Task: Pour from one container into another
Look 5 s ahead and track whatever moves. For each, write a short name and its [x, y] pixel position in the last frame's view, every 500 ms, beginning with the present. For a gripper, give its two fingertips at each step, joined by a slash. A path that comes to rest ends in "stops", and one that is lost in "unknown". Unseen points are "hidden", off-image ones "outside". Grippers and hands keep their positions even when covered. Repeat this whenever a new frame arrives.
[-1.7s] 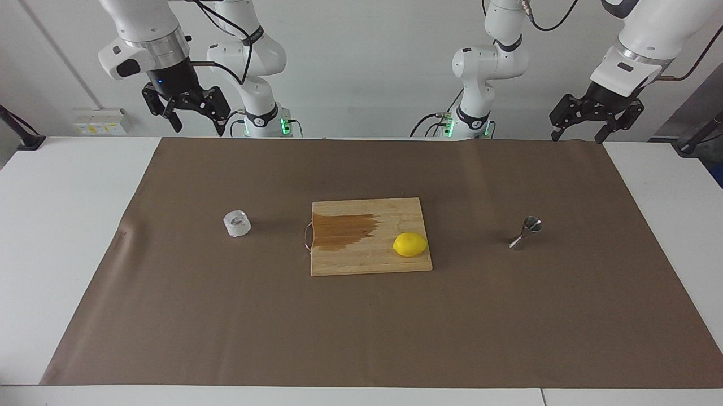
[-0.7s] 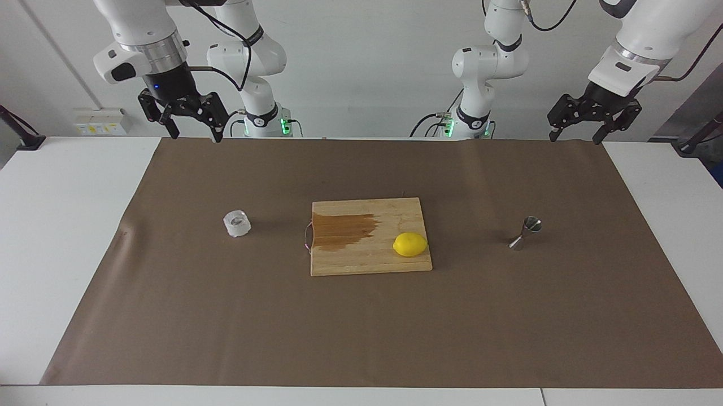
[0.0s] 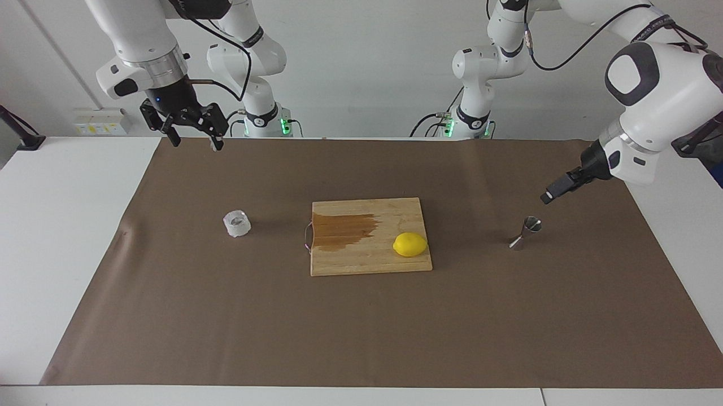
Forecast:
metal jigger: [525, 233] [525, 233] [525, 233] [525, 233] [525, 233] [525, 233] [525, 233] [524, 234] [524, 235] [507, 233] [436, 226]
robot's left gripper: [547, 200]/[571, 189] [562, 226]/[554, 202] [569, 232]/[543, 208] [558, 236]/[531, 213] [550, 235]/[524, 212] [547, 236]/[522, 213] [545, 237]/[520, 214] [533, 236]/[519, 224] [535, 236]/[521, 224] [521, 235]/[506, 219] [441, 233]/[427, 217]

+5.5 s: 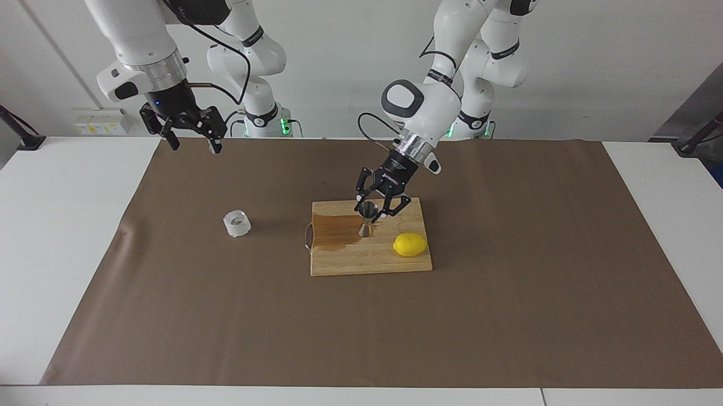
metal jigger: [367, 219] [354, 219] [342, 216] stops
small clear glass cup: [237, 223] [237, 223] [237, 223] [237, 223] [237, 223] [237, 223] [237, 223] [238, 223] [254, 216] [290, 205] [312, 198]
robot's left gripper: [373, 224]/[358, 212] [358, 223]/[343, 213] [344, 221]/[330, 211] [345, 222]/[326, 208] [349, 212]/[322, 192] [362, 208]/[337, 192] [406, 209]/[382, 202] [453, 211]/[442, 219] [472, 224]/[480, 235] [488, 222]/[520, 230] [521, 189]/[558, 192]
robot's right gripper: [178, 147]/[218, 150] [183, 166]/[223, 160] [182, 183]/[212, 160] [203, 212]/[213, 185] [220, 232]/[221, 205] [230, 232]/[231, 206] [239, 237]/[240, 212] [238, 234]/[240, 220] [255, 227]/[257, 213] [292, 216]/[294, 202] [310, 210]/[312, 196]

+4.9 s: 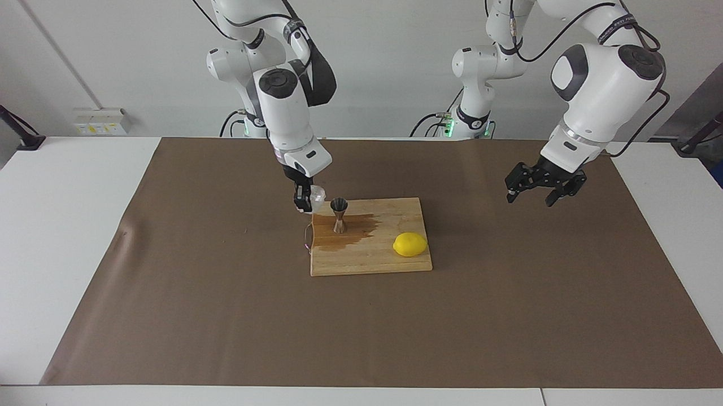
robot's left gripper: [513, 200]/[549, 203] [533, 174]/[570, 177] [536, 162]/[575, 166] [547, 140]/[587, 143] [546, 132]/[586, 135] stops
robot's right gripper: [308, 210]/[310, 197] [314, 208]/[314, 195] [313, 209]/[313, 197] [319, 208]/[317, 196] [319, 208]/[317, 197] [322, 204]/[320, 193] stops

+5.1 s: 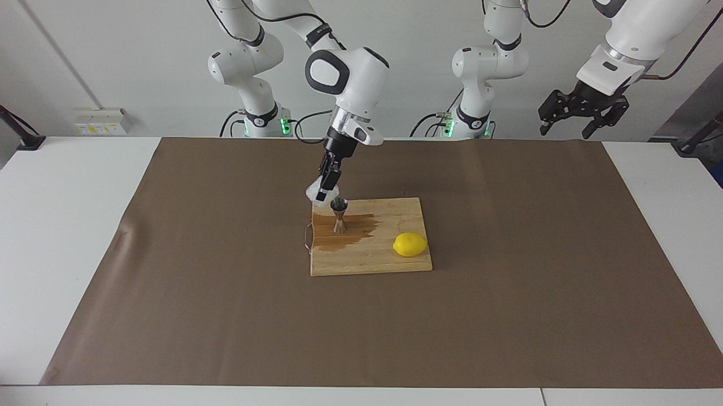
small clear glass cup: [322, 192] [324, 192] [319, 196] [308, 201] [283, 208] [257, 216] [247, 220] stops
robot's right gripper: [320, 200]/[319, 192] [321, 200]/[321, 192] [316, 203]/[318, 194] [306, 210]/[309, 198] [276, 222]/[277, 208] [253, 228]/[254, 213] [247, 232]/[247, 218] [247, 233]/[247, 219] [244, 235]/[246, 210] [246, 215]/[254, 188] [235, 198]/[259, 172]

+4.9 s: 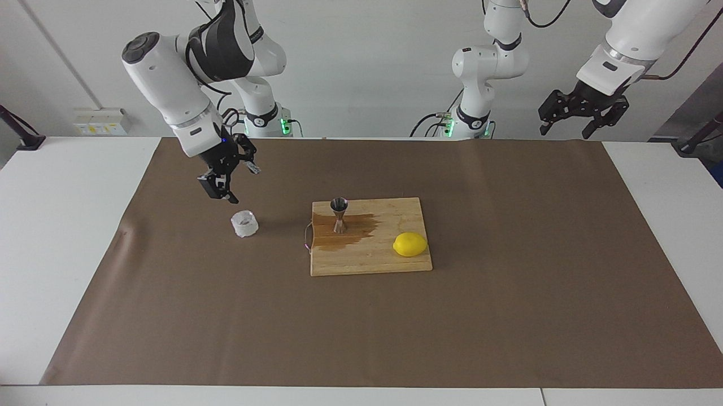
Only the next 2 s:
robot's right gripper: [236, 201]/[256, 174] [220, 193]/[253, 169] [192, 181]/[237, 169] [194, 156]/[237, 158] [190, 151]/[232, 155]

